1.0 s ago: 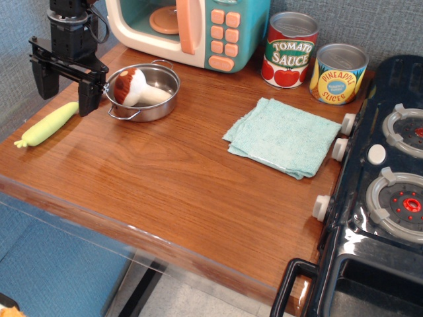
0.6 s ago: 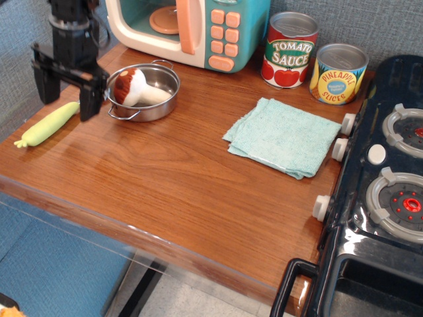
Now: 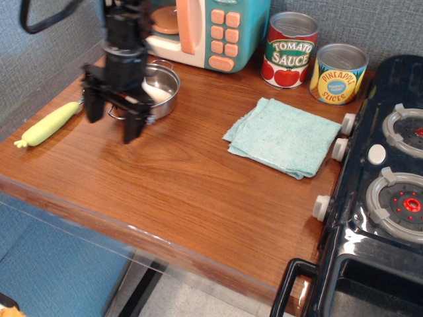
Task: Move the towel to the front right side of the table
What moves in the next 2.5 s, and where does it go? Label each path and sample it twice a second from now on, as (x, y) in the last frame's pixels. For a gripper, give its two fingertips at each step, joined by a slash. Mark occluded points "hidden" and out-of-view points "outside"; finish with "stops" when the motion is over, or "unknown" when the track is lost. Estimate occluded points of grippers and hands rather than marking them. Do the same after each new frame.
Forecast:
light blue towel: (282, 137) (282, 137) (282, 137) (268, 149) (254, 160) (222, 191)
black robot gripper: (94, 121)/(130, 141) (170, 96)/(209, 119) (231, 110)/(270, 131) (225, 128)/(262, 151) (220, 146)/(254, 171) (189, 177)/(222, 204)

